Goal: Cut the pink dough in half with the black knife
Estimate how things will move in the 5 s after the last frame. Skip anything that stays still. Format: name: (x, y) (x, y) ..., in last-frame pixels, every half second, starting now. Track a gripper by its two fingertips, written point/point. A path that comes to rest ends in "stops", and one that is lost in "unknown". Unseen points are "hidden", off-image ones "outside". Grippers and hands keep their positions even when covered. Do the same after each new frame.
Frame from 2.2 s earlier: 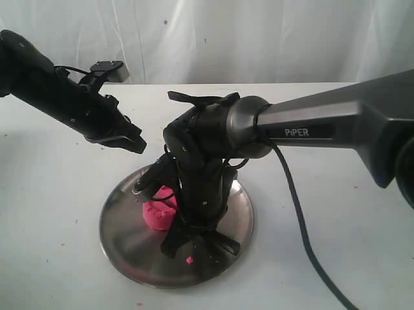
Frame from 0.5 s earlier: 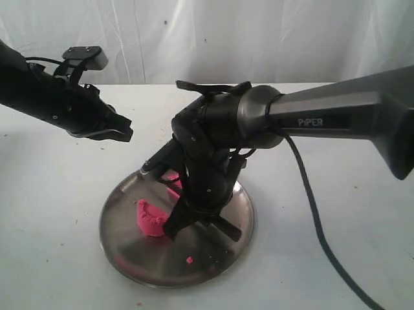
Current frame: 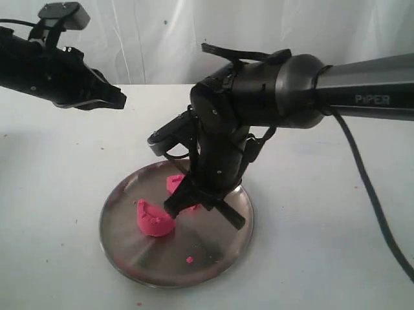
black knife: (205, 192) (203, 166) (212, 161) (230, 168) (233, 160) (228, 167) (221, 179) (241, 185) (227, 179) (226, 214) (219, 210)
robot's right gripper: (205, 207)/(213, 200) (196, 189)/(206, 186) (201, 181)/(211, 183) (209, 191)/(219, 194) (217, 184)/(227, 187) (213, 191)/(223, 193) (206, 204)/(216, 206) (229, 207)/(239, 209) (211, 199)/(221, 203) (209, 225)/(216, 231) (200, 223)/(207, 230)

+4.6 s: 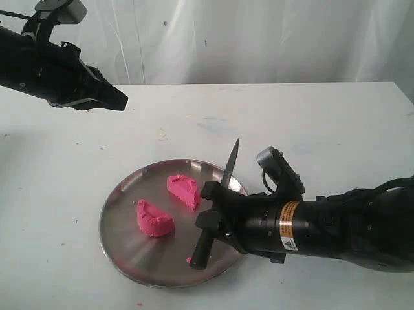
black knife: (217, 209) (220, 210) (220, 214) (210, 225) (200, 223) (191, 222) (187, 221) stops
robot's right gripper: (198, 220)/(206, 226) (202, 224)/(209, 231) (203, 225)/(210, 231) (195, 235)/(202, 241) (191, 232)/(206, 244) (202, 204)/(218, 215) (247, 169)/(258, 171) (319, 187)/(332, 177) (290, 247)/(300, 232) (323, 218)/(334, 205) (383, 253)/(396, 242)

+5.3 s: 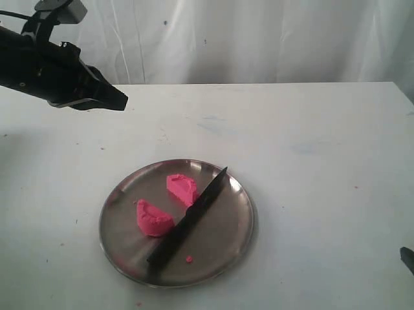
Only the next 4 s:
robot's left gripper: (123, 103)/(125, 103) (123, 103)/(125, 103) (123, 103)/(125, 103) (123, 103)/(125, 103) (122, 101)/(124, 102) (40, 122)/(43, 123) outside outside outside
robot's right gripper: (400, 255)/(413, 245) (404, 263)/outside (413, 236)/outside (413, 235)/outside stops

